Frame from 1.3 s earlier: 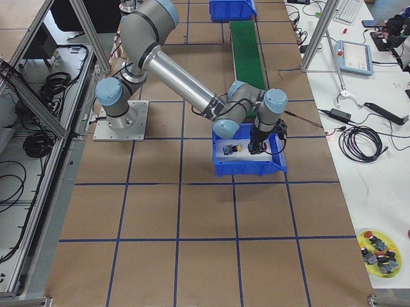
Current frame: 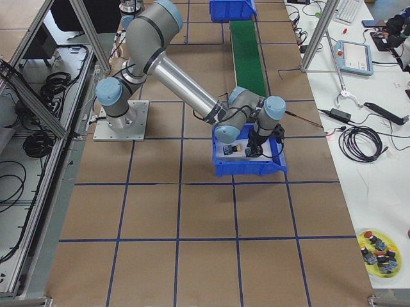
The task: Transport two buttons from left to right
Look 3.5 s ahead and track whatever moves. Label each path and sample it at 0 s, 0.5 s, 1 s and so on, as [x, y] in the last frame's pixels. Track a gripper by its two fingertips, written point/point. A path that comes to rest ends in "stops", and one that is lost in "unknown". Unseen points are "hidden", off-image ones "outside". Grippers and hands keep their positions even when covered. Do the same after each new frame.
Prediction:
robot's right gripper: [249, 147]/[251, 157] [255, 135]/[258, 152] [258, 104]/[263, 120] [246, 60]/[254, 73] [231, 43]/[233, 57] [221, 41]/[223, 54] [218, 41]/[219, 54] [218, 42]/[219, 55]

